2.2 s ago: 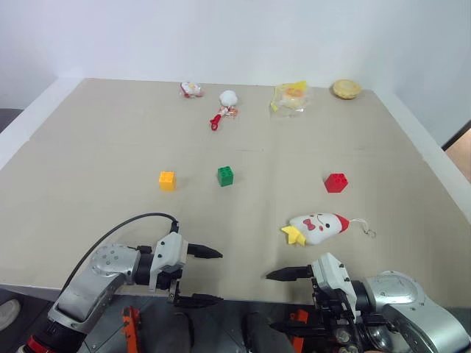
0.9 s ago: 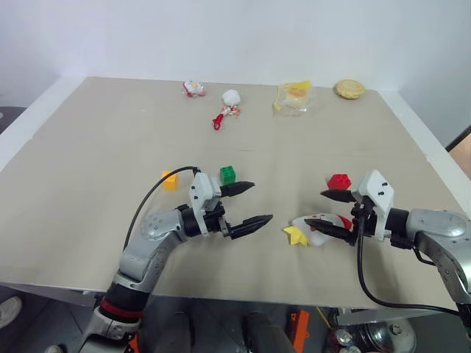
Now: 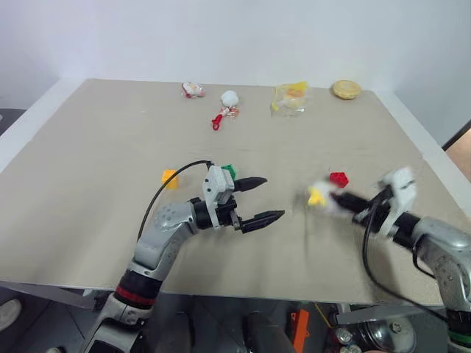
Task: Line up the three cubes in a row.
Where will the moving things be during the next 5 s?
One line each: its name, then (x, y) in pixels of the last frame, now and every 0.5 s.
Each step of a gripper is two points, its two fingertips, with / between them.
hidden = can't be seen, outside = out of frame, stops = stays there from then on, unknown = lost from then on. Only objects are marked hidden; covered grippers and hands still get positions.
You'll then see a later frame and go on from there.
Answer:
white snowman plush toy with yellow star: (333, 199) (422, 195) (451, 211) stops
red cube: (337, 182) (337, 182) (337, 182) (338, 182) (340, 181) (315, 183) (295, 228) (298, 243) stops
left gripper: (268, 180)/(286, 212) (305, 174)/(325, 207) (312, 172)/(333, 206) (296, 169)/(318, 201) (284, 165)/(306, 194) (267, 174)/(286, 205) (243, 206)/(251, 243) (240, 214)/(244, 253) (223, 177)/(244, 199) (217, 167)/(244, 179) (213, 167)/(240, 175)
right gripper: (335, 191)/(330, 194) (424, 186)/(416, 191) (431, 179)/(408, 182) (387, 165)/(353, 166) (348, 174)/(324, 177) (317, 178)/(301, 185) (289, 220)/(284, 237) (284, 232)/(287, 257) (272, 180)/(269, 214) (267, 149)/(254, 179) (267, 141)/(250, 170)

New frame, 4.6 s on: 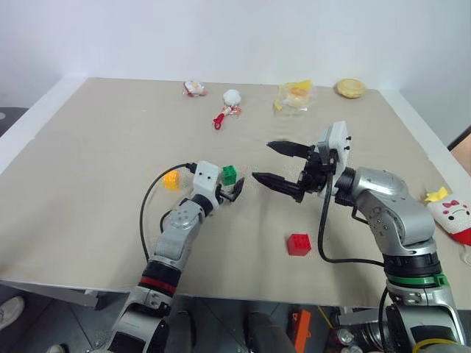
green cube: (227, 176) (226, 175) (222, 172) (216, 169) (216, 169) (214, 168) (214, 169) (215, 169) (215, 169) hidden (235, 163)
left gripper: (216, 167)/(244, 177) (212, 166)/(238, 174) (207, 166)/(232, 171) (201, 165)/(227, 168) (207, 165)/(233, 168) (205, 165)/(224, 166) (202, 165)/(224, 166) (199, 165)/(224, 166) (199, 166)/(224, 167) (202, 166)/(221, 167) (217, 163)/(233, 169)
right gripper: (266, 144)/(252, 174) (267, 141)/(250, 169) (267, 139)/(249, 167) (266, 139)/(249, 168) (271, 145)/(255, 172) (271, 145)/(255, 172) (271, 145)/(255, 172) (271, 145)/(255, 172) (271, 145)/(255, 172) (271, 145)/(254, 172) (276, 160)/(264, 193)

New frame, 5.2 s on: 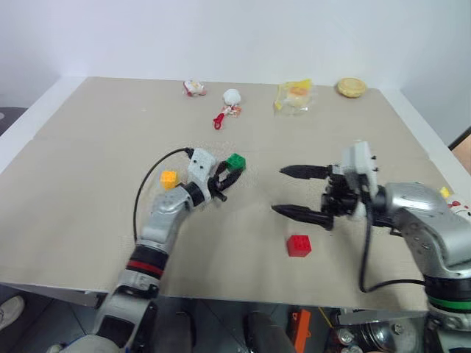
green cube: (235, 163) (249, 235) (258, 239) stops
left gripper: (226, 161)/(242, 169) (247, 224)/(249, 243) (255, 229)/(260, 249) (256, 227)/(259, 258) (222, 194)/(240, 215) (170, 180)/(200, 187) (160, 173)/(192, 176) (166, 179)/(197, 182) (165, 175)/(196, 178) (157, 170)/(187, 171) (163, 170)/(189, 171)
right gripper: (279, 171)/(271, 207) (295, 203)/(296, 244) (300, 201)/(299, 241) (297, 197)/(297, 238) (283, 176)/(268, 207) (261, 164)/(245, 197) (253, 160)/(237, 195) (252, 159)/(236, 194) stops

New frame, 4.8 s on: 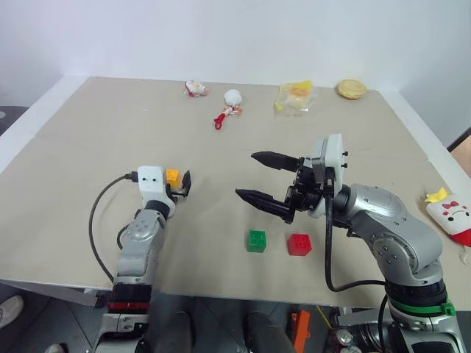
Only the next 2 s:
yellow cube: (172, 179) (177, 177) (194, 197) (216, 231) (216, 240)
left gripper: (160, 169)/(188, 171) (168, 171)/(190, 172) (191, 190)/(205, 198) (220, 223)/(227, 241) (222, 230)/(227, 251)
right gripper: (250, 155)/(235, 190) (256, 157)/(241, 192) (267, 178)/(257, 216) (277, 208)/(275, 251) (277, 207)/(274, 252)

